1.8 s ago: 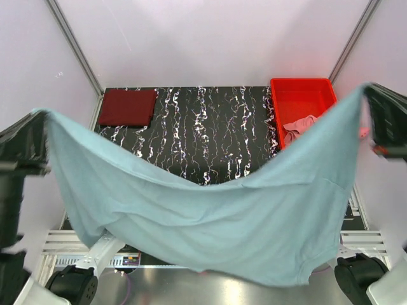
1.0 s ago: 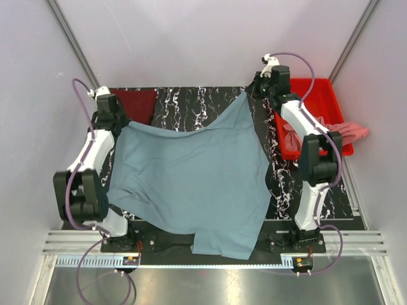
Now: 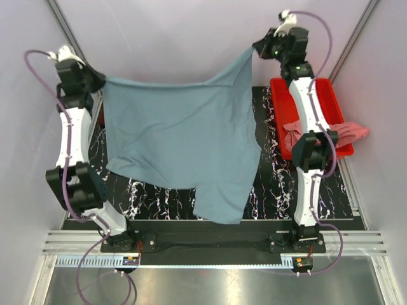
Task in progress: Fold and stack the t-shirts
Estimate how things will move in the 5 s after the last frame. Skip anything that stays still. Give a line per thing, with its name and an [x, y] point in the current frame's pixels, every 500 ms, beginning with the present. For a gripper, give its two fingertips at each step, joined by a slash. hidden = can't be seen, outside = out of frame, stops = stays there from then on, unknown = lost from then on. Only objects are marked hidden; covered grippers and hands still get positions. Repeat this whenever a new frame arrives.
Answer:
grey-blue t-shirt: [188, 136] [189, 134] [188, 145] [190, 143] [192, 142] [194, 141] [194, 143] stops
robot's left gripper: [102, 75]/[102, 75] [28, 29]/[28, 29] outside [58, 45]/[58, 45] [118, 90]/[118, 90] [123, 103]/[123, 103] [114, 99]/[114, 99] [115, 106]/[115, 106] [113, 113]/[113, 113] [115, 117]/[115, 117] [114, 124]/[118, 121]
robot's right gripper: [254, 44]/[254, 44] outside [387, 29]/[387, 29] [308, 1]/[308, 1] [252, 65]/[252, 65] [247, 64]/[247, 64] [246, 85]/[246, 85] [253, 88]/[253, 88] [251, 111]/[251, 111] [251, 115]/[251, 115] [251, 124]/[253, 126]

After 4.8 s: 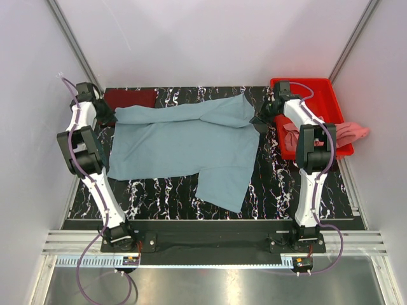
robot's left gripper: [116, 120]/[116, 120] [109, 126]/[119, 118] [107, 107]/[118, 98] [113, 112]/[124, 104] [122, 112]/[126, 108] [123, 108]/[123, 108] [117, 114]/[122, 109] [101, 119]/[111, 110] [115, 159]/[124, 148] [114, 167]/[121, 155] [110, 174]/[117, 162]
robot's right gripper: [251, 122]/[251, 122] [249, 104]/[257, 108] [242, 94]/[251, 98] [241, 94]/[247, 98] [241, 96]/[244, 98] [243, 93]/[243, 93] [245, 93]/[246, 94] [251, 91]/[258, 96] [220, 167]/[232, 167] [241, 205]/[251, 209] [237, 205]/[245, 210]

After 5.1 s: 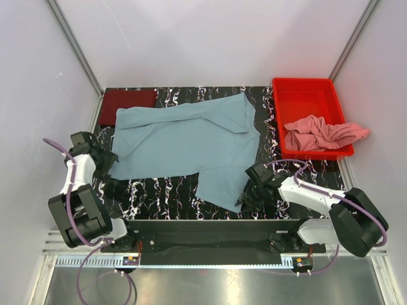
grey-blue t-shirt: [194, 146] [194, 145] [193, 144] [195, 146] [196, 149] [199, 158] [198, 160] [194, 151] [194, 147] stops
folded dark red t-shirt: [127, 107] [127, 107] [127, 107] [128, 108] [128, 109] [131, 114] stops
robot's left gripper: [110, 175]/[116, 162] [109, 177]/[117, 162] [111, 182]/[118, 169] [116, 178]/[116, 178] [111, 175]/[111, 175] [113, 189]/[113, 189] [108, 173]/[108, 173] [120, 151]/[120, 151] [120, 144]/[120, 144] [121, 143]/[121, 143] [120, 143]/[124, 139]
robot's right gripper: [236, 205]/[243, 210] [236, 207]/[236, 207] [238, 188]/[238, 188] [245, 186]/[245, 186] [252, 187]/[252, 187] [265, 205]/[265, 205] [259, 192]/[259, 192] [258, 138]/[258, 138] [254, 122]/[254, 122] [250, 117]/[250, 117] [247, 116]/[247, 116]

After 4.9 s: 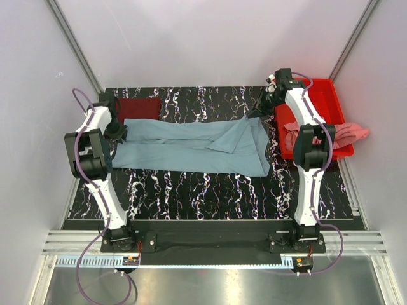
grey-blue t-shirt: [194, 146] [194, 146] [193, 147] [192, 148] [190, 157] stops
robot's left gripper: [121, 143]/[123, 140] [117, 145]/[125, 138] [137, 158]/[142, 153] [129, 165]/[134, 158] [126, 185]/[134, 177] [119, 173]/[130, 164] [122, 175]/[133, 168] [122, 174]/[133, 166] [125, 169]/[136, 162] [133, 153]/[144, 148] [140, 148]/[155, 146]
robot's right gripper: [248, 116]/[248, 116] [245, 107]/[250, 111] [250, 149]/[256, 152] [253, 166]/[260, 168] [255, 169]/[264, 173] [226, 149]/[234, 155] [223, 145]/[230, 150] [212, 124]/[215, 127] [216, 120]/[224, 125] [233, 156]/[243, 159] [231, 141]/[248, 148]

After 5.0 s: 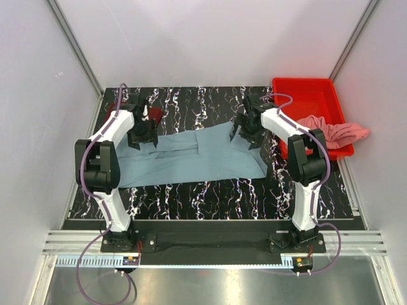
grey-blue t-shirt: [189, 156] [191, 153] [192, 144] [192, 139] [192, 139] [201, 143] [209, 149] stops
folded dark red t-shirt: [130, 123] [130, 123] [130, 123] [130, 123] [130, 123] [130, 123] [130, 123] [130, 123] [127, 118] [121, 111] [118, 109]
robot's left gripper: [140, 149]/[155, 146] [147, 153]/[163, 150] [140, 155]/[159, 154] [149, 141]/[168, 144] [155, 154]/[172, 155] [184, 170]/[200, 166] [176, 145]/[192, 139] [155, 137]/[163, 135] [139, 131]/[147, 128] [133, 120]/[143, 116] [153, 120]/[165, 116]
robot's right gripper: [232, 141]/[249, 149] [230, 145]/[246, 154] [228, 112]/[245, 115] [229, 102]/[248, 106] [239, 129]/[260, 132] [248, 138]/[270, 142] [253, 148]/[275, 151] [251, 149]/[273, 151] [250, 149]/[272, 151] [247, 151]/[269, 154] [239, 157]/[259, 160]

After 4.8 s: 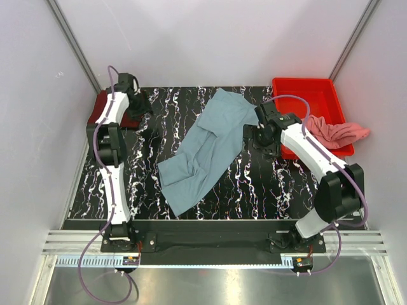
grey-blue t-shirt: [209, 149] [209, 149] [209, 149] [209, 150] [208, 153] [207, 154] [207, 154] [208, 156] [209, 162] stops
robot's left gripper: [141, 119]/[153, 114] [163, 150]/[177, 148] [161, 174]/[172, 171] [164, 190]/[165, 189] [163, 209]/[170, 201] [163, 184]/[177, 177] [159, 182]/[172, 177] [169, 194]/[174, 190] [181, 206]/[182, 206] [171, 180]/[187, 175] [180, 120]/[189, 116]
robot's right gripper: [243, 155]/[264, 158] [224, 155]/[241, 161] [221, 143]/[235, 150] [229, 136]/[243, 139] [222, 125]/[236, 125] [223, 130]/[241, 132] [234, 162]/[248, 165] [231, 183]/[242, 189] [231, 170]/[245, 176] [221, 109]/[238, 113] [227, 101]/[243, 106]

